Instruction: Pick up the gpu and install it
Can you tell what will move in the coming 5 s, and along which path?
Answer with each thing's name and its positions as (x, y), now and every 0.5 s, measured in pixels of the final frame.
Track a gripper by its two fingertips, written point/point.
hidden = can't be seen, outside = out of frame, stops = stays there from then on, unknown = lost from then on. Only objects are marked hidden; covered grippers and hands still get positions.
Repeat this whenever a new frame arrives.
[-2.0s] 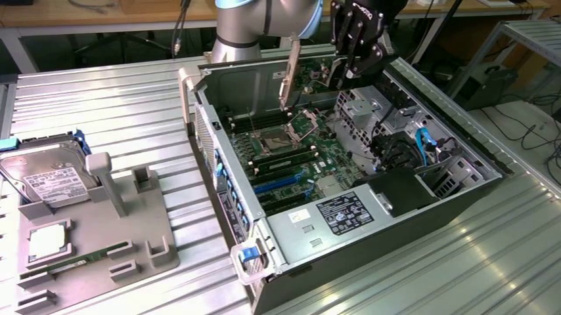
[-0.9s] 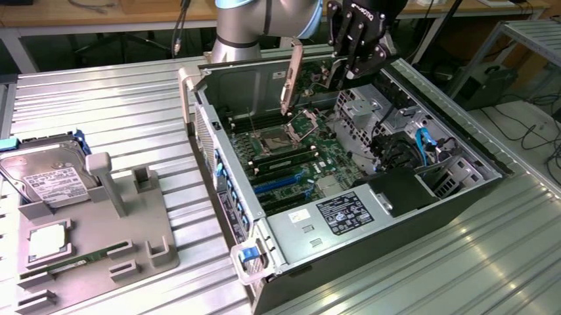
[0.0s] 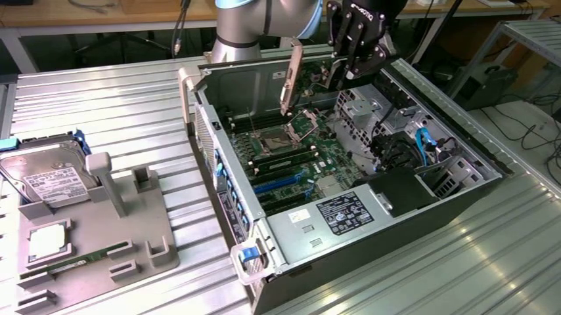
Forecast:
green graphics card: (331, 74) (330, 76) (326, 79) (321, 85) (318, 93) (315, 100) (311, 105) (306, 109) (302, 113) (300, 115) (297, 119)
gripper: (335, 78)/(342, 86) (335, 79)/(341, 87) (334, 82)/(340, 90) (327, 88)/(332, 96) (324, 95)/(329, 102) (321, 101)/(327, 109) (318, 105)/(323, 113) (311, 109)/(316, 117) (309, 113)/(314, 121) (308, 116)/(313, 123) (303, 120)/(308, 128)

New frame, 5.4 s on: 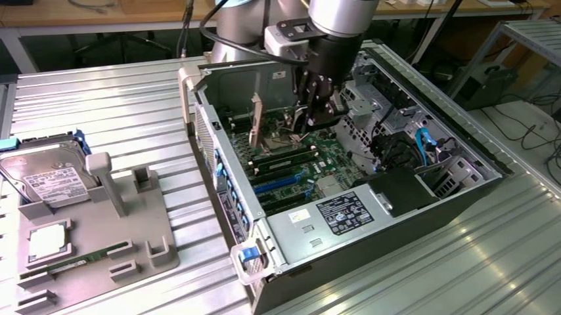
green graphics card: (294, 123) (292, 129) (286, 132) (285, 136) (285, 141) (284, 145) (283, 147) (282, 151) (282, 156) (281, 160) (280, 162)
gripper: (302, 123)/(307, 131) (300, 128)/(305, 136) (295, 131)/(300, 139) (295, 136)/(299, 144) (294, 140)/(298, 148) (293, 143)/(297, 151) (292, 145)/(296, 153) (292, 148)/(296, 156) (291, 154)/(295, 161) (292, 156)/(296, 164) (290, 160)/(295, 168)

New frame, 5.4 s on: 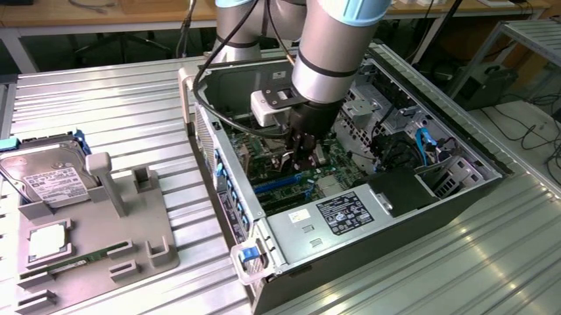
green graphics card: (280, 164) (278, 166) (277, 168) (276, 170) (275, 171) (273, 172) stops
gripper: (289, 163)/(294, 171) (288, 165)/(292, 173) (286, 167)/(290, 175) (285, 167)/(289, 175) (283, 169)/(287, 176) (281, 170)/(285, 177) (280, 170)/(284, 178) stops

